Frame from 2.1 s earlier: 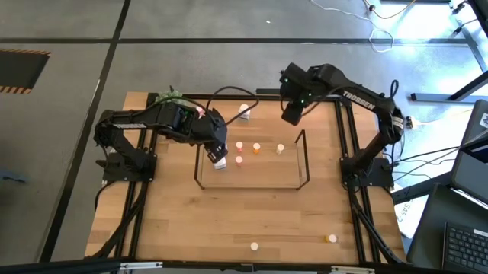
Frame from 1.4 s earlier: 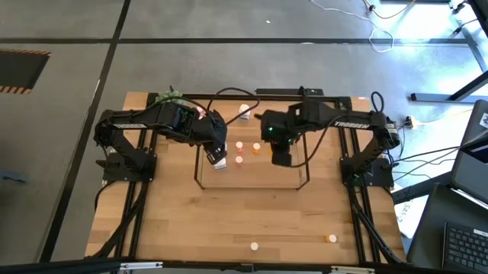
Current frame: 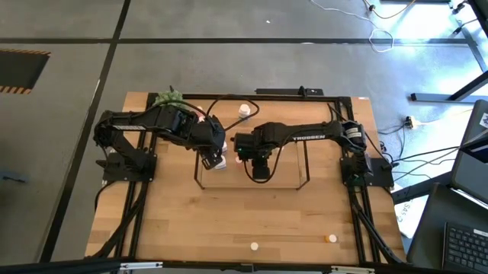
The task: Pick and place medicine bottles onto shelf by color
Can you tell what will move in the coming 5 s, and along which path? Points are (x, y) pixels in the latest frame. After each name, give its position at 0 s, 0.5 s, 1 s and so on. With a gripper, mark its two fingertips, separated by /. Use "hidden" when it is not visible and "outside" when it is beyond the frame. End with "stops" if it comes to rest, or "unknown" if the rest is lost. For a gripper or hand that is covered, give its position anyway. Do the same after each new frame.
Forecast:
robot's left gripper: (210, 138)/(215, 147) (210, 138)/(215, 147) (210, 138)/(215, 147) (210, 138)/(215, 147) (206, 140)/(211, 150) (204, 153)/(208, 163) (201, 166)/(205, 176) (206, 178)/(211, 188) (212, 183)/(217, 193) (224, 205)/(228, 216) (246, 228)/(247, 239)
robot's right gripper: (256, 163)/(256, 158) (256, 163)/(255, 158) (255, 164)/(254, 156) (258, 164)/(258, 155) (262, 153)/(262, 144) (278, 165)/(275, 154) (294, 190)/(289, 180) (317, 198)/(312, 188) (339, 211)/(335, 201) (334, 221)/(330, 211) (326, 214)/(323, 204)

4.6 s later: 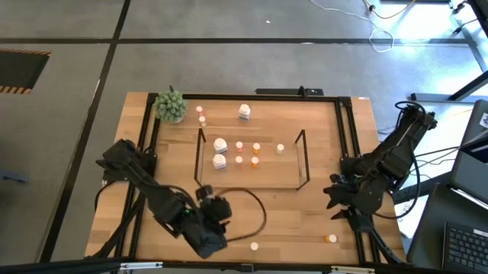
robot's left gripper: (227, 210)/(230, 222) (247, 231)/(248, 242) (253, 236)/(253, 248) (254, 235)/(254, 246) (257, 238)/(258, 249) (257, 239)/(259, 251) (251, 233)/(254, 250) (254, 238)/(255, 255) (254, 235)/(255, 251) (254, 238)/(256, 254) (254, 239)/(256, 250)
robot's right gripper: (331, 219)/(328, 209) (326, 214)/(322, 204) stops

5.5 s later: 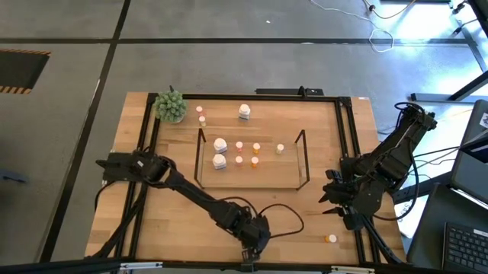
robot's left gripper: (254, 237)/(255, 242) (257, 224)/(258, 229) (261, 200)/(263, 204) (267, 169)/(268, 174) (272, 157)/(273, 162) (280, 162)/(281, 167) stops
robot's right gripper: (323, 213)/(320, 203) (323, 213)/(318, 203) (324, 214)/(317, 204) (305, 185)/(306, 175) (298, 163)/(303, 155) (301, 156)/(305, 148) (305, 160)/(307, 152) stops

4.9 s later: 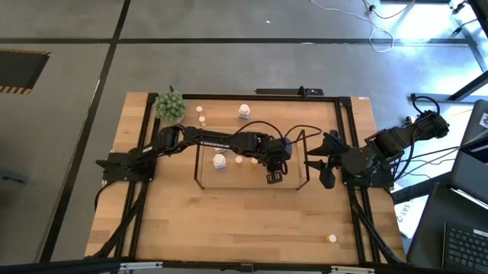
robot's left gripper: (280, 162)/(280, 166) (279, 160)/(280, 164) (279, 159)/(280, 165) (279, 157)/(281, 164) (280, 159)/(281, 165) (281, 150)/(282, 157) (270, 144)/(271, 152) (257, 139)/(259, 146) (237, 130)/(240, 137) (223, 133)/(227, 140) (202, 123)/(209, 126)

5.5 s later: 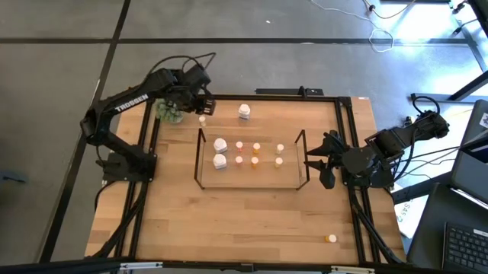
robot's right gripper: (304, 163)/(306, 154) (304, 163)/(307, 154) (304, 163)/(306, 154) (306, 137)/(312, 129) (308, 125)/(314, 118) stops

